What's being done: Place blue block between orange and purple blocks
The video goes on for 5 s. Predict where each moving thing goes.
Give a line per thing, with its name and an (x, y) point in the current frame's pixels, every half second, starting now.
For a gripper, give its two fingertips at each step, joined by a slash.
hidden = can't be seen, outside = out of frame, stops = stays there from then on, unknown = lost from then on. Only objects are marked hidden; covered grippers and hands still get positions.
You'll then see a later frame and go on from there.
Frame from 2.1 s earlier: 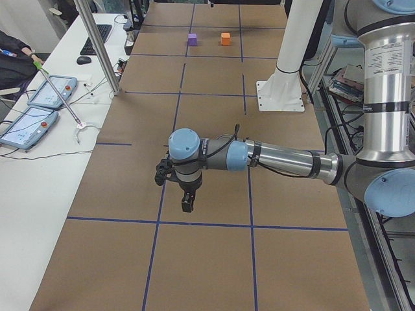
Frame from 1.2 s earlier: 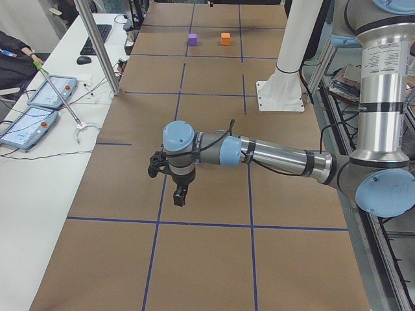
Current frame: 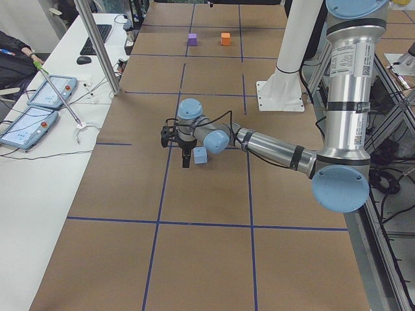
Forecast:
light blue block: (200, 155) (200, 155) (200, 155) (199, 139) (198, 120) (198, 105) (201, 98) (204, 92) stops
robot's left gripper: (188, 165)/(189, 149) (195, 160)/(195, 145) (198, 162)/(198, 147) (198, 163)/(198, 151) (190, 134)/(191, 127) (197, 105)/(198, 99) (201, 97)/(201, 91) (200, 95)/(200, 86) (188, 97)/(190, 86) (174, 136)/(181, 122) (176, 199)/(184, 179)
robot's right gripper: (213, 9)/(212, 3) (213, 9)/(212, 3) (213, 9)/(212, 3) (214, 9)/(212, 3) (214, 9)/(212, 3) (213, 9)/(212, 3) (214, 9)/(212, 3) (213, 9)/(211, 3) (211, 8)/(209, 3) (203, 9)/(200, 5) (193, 23)/(191, 20)

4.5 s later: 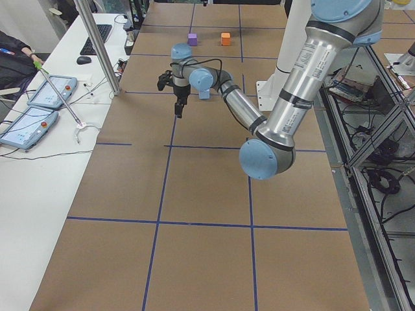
light blue block: (204, 92) (204, 92) (204, 92) (204, 92) (204, 92) (203, 90) (201, 86) (199, 81) (200, 69) (205, 52) (209, 37)
robot's left gripper: (173, 139)/(180, 125) (177, 202)/(185, 182) (197, 223)/(202, 199) (198, 222)/(202, 198) stops
robot's right gripper: (203, 9)/(200, 5) (193, 25)/(191, 21) (193, 50)/(193, 44) (195, 76)/(196, 68) (201, 89)/(201, 80) (202, 95)/(202, 85) (203, 98)/(203, 89) (198, 93)/(199, 88) (197, 66)/(198, 61) (204, 43)/(205, 39) (208, 42)/(208, 39)

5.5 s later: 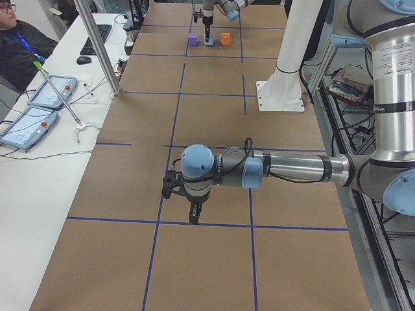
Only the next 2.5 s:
robot's right gripper: (208, 43)/(208, 38) (205, 32)/(205, 27) (206, 10)/(205, 5) (213, 4)/outside stops

